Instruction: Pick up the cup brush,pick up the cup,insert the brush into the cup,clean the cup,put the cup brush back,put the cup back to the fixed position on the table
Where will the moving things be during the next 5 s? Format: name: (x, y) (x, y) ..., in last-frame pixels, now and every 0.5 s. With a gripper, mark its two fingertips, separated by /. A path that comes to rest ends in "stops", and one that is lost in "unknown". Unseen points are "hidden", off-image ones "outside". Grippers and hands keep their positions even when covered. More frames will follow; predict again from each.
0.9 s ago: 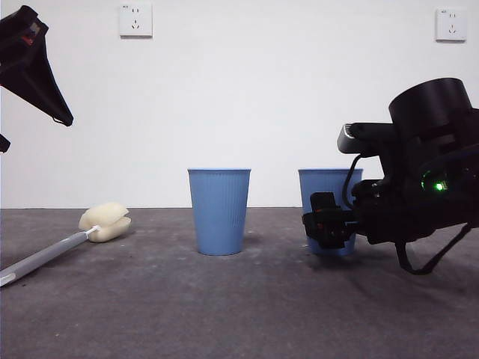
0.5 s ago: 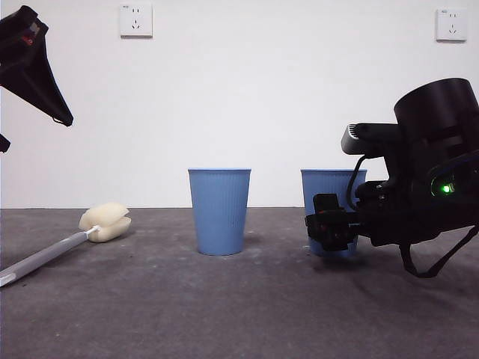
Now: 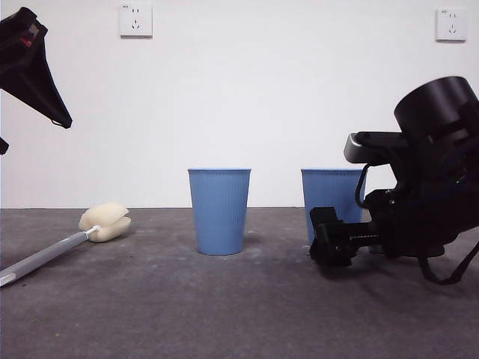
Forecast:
left gripper: (69, 126)/(6, 150) (72, 128)/(11, 157) (72, 73)/(44, 108) (62, 52)/(57, 58) outside outside outside outside outside outside outside
right gripper: (312, 253)/(373, 248) (372, 200)/(436, 206) outside outside outside outside outside outside outside outside outside

